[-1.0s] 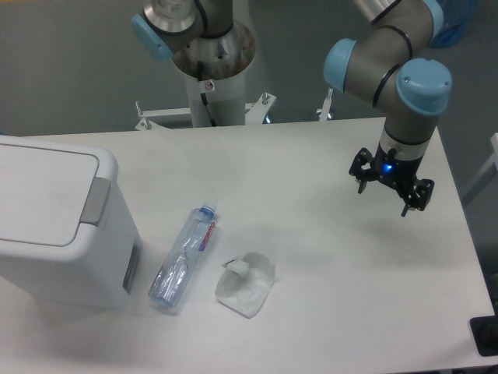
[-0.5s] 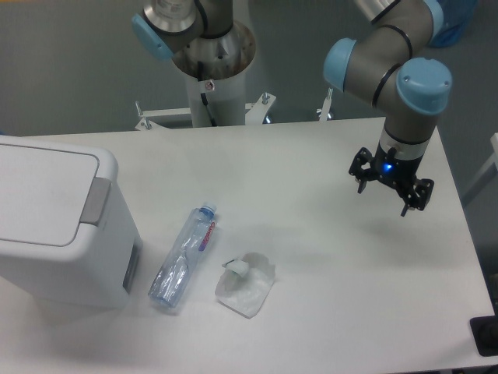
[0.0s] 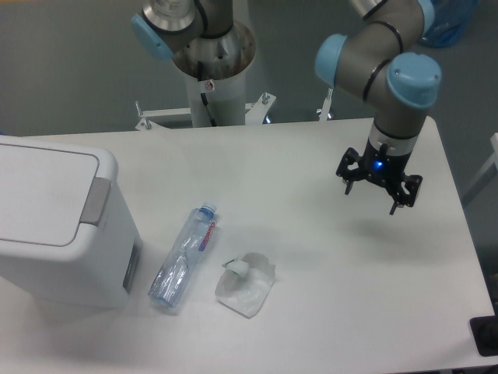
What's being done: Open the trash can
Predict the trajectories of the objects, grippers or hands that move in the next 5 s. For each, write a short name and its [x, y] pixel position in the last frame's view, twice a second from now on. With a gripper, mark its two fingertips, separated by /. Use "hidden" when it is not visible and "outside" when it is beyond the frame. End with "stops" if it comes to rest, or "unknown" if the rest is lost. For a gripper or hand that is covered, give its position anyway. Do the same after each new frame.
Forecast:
gripper: [392, 209]/[351, 190] [369, 216]/[323, 202] [329, 212]/[278, 200] [293, 201]/[240, 186] [221, 194]/[163, 173] [164, 211]/[107, 184] [152, 232]/[98, 206] [154, 234]/[101, 209] [156, 235]/[102, 210] [223, 239]/[167, 221] [351, 238]/[299, 226]

